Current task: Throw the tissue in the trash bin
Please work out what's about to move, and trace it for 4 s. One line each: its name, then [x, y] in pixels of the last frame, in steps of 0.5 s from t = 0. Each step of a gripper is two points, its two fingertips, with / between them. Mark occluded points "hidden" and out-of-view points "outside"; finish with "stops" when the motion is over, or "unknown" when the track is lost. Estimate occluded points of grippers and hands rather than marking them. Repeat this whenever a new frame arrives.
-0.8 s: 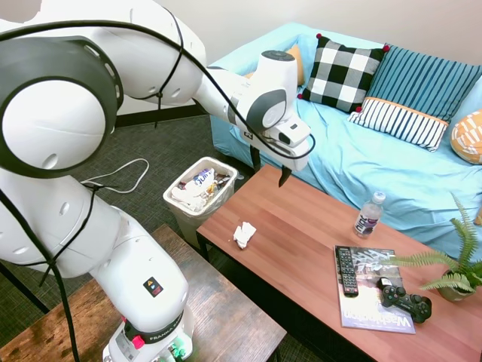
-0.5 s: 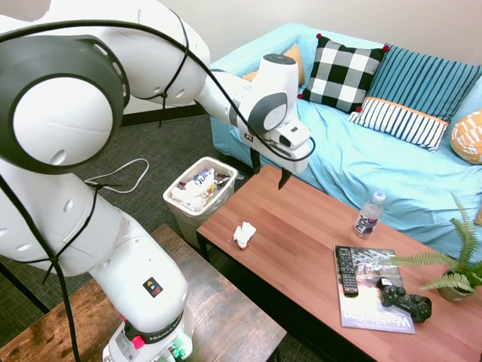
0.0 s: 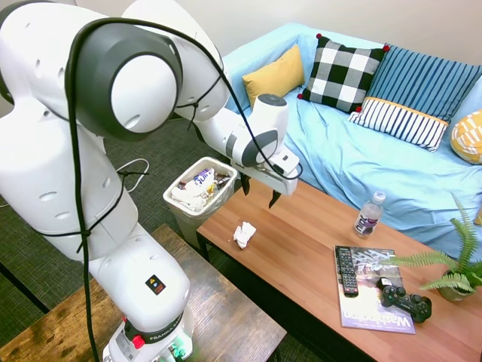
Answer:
crumpled white tissue: [244, 235] [244, 235] [244, 235] [244, 234] [243, 229] [243, 224] [222, 196] [200, 168] [199, 181]
robot gripper: [246, 195]/[270, 208] [235, 217]/[258, 227] [232, 230]/[254, 241] [234, 233]/[254, 241] [238, 227]/[250, 232] [242, 221]/[247, 223] [221, 193]/[226, 195] [198, 164]/[204, 166] [195, 164]/[203, 165]

